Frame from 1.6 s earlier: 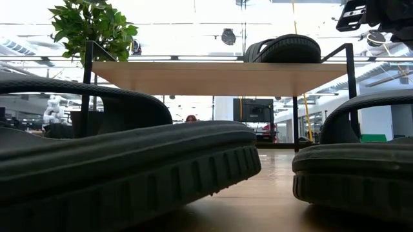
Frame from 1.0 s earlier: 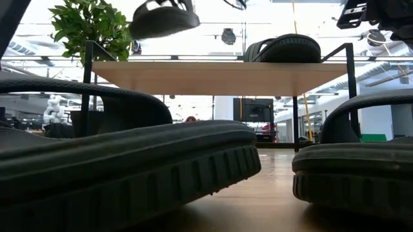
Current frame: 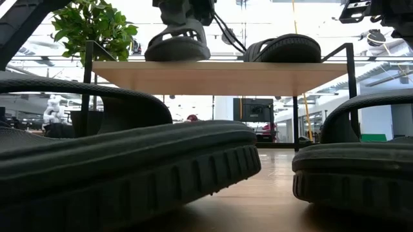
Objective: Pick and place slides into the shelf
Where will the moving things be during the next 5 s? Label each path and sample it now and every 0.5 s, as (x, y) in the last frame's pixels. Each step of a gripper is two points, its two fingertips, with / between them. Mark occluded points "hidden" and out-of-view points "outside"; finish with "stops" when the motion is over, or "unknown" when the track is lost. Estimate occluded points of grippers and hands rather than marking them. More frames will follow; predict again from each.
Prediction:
black slide sandal: (177, 44) (179, 46) (180, 48) (181, 48) (181, 48) (181, 48) (181, 48) (181, 48) (181, 48) (181, 48) (185, 49)
left gripper: (179, 35)/(188, 37) (181, 39)/(193, 40) (184, 43)/(197, 43) (184, 42)/(198, 42) (184, 39)/(198, 39) (181, 30)/(193, 30) (173, 12)/(179, 12) (157, 25)/(160, 25) (144, 50)/(147, 49) (147, 58)/(150, 57) (152, 63)/(155, 62)
right gripper: (341, 22)/(359, 21) (341, 22)/(359, 21) (341, 22)/(359, 21) (341, 23)/(359, 21) (340, 23)/(359, 21) (340, 23)/(359, 22) (339, 25)/(358, 23) (336, 27)/(355, 25) (333, 26)/(352, 24) (333, 26)/(352, 24) (331, 31)/(349, 28)

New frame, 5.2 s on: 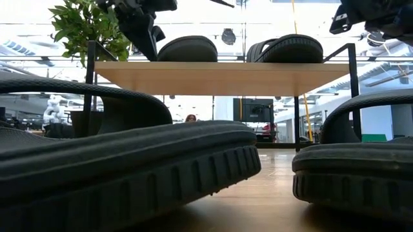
black slide sandal: (285, 50) (285, 50) (285, 50) (285, 50) (283, 50) (281, 50) (276, 49) stops
left gripper: (154, 64)/(157, 63) (146, 17)/(150, 15) outside outside outside outside outside (110, 26)/(116, 8) (109, 25)/(119, 7) (107, 24)/(122, 7) (104, 28)/(117, 10)
right gripper: (330, 33)/(347, 30) (329, 23)/(345, 21) (318, 8)/(325, 7) (322, 43)/(326, 42) (318, 57)/(322, 56) (315, 59)/(320, 58) (308, 52)/(320, 56) (327, 33)/(341, 28) (326, 24)/(341, 18) (314, 21)/(331, 17) outside

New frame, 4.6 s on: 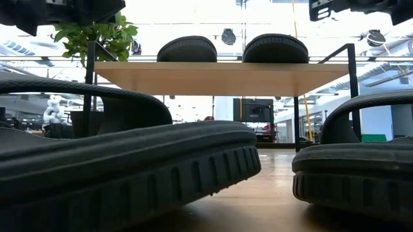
black slide sandal: (110, 158) (110, 158) (110, 158) (110, 158) (110, 158) (110, 158) (110, 158) (110, 158) (110, 158) (102, 130) (76, 41)
left gripper: (106, 23)/(123, 6) (103, 30)/(115, 11) (100, 36)/(107, 15) (91, 49)/(100, 28) (55, 51)/(67, 24) (41, 60)/(56, 24) (40, 73)/(61, 52) (34, 93)/(51, 76) (36, 119)/(53, 107) (39, 139)/(58, 132) outside

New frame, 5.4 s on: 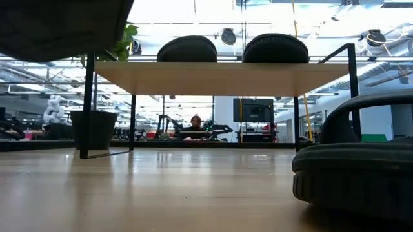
black slide sandal: (58, 23) (23, 64) (29, 97) (31, 113) (31, 111) (31, 111) (31, 111) (31, 111) (31, 111) (31, 111) (53, 140)
left gripper: outside (13, 45)/(26, 39) (19, 77)/(32, 71) (19, 81)/(32, 74) (19, 79)/(34, 72) outside outside outside outside outside outside

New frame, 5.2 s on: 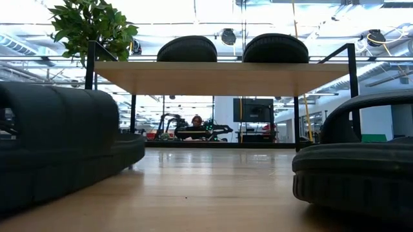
black slide sandal: (59, 142) (63, 140) (63, 143) (63, 144) (63, 144) (63, 144) (65, 142) (66, 140) (80, 105) (111, 94) (135, 102)
left gripper: outside outside outside outside outside (41, 45)/(52, 40) (42, 76)/(56, 68) (42, 106)/(61, 97) (63, 81)/(80, 74) (96, 77)/(114, 72) (123, 93)/(142, 89)

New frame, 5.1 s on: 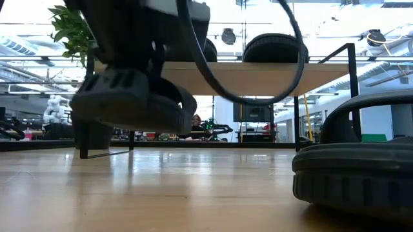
black slide sandal: (137, 104) (132, 137) (132, 142) (133, 142) (133, 142) (134, 142) (134, 142) (134, 142) stops
left gripper: (126, 97)/(145, 93) (123, 132)/(139, 129) (121, 137)/(139, 134) (100, 111)/(120, 108) (78, 85)/(102, 82) (83, 107)/(103, 106) (95, 142)/(108, 141) (106, 169)/(114, 169) (109, 168)/(117, 168) outside outside

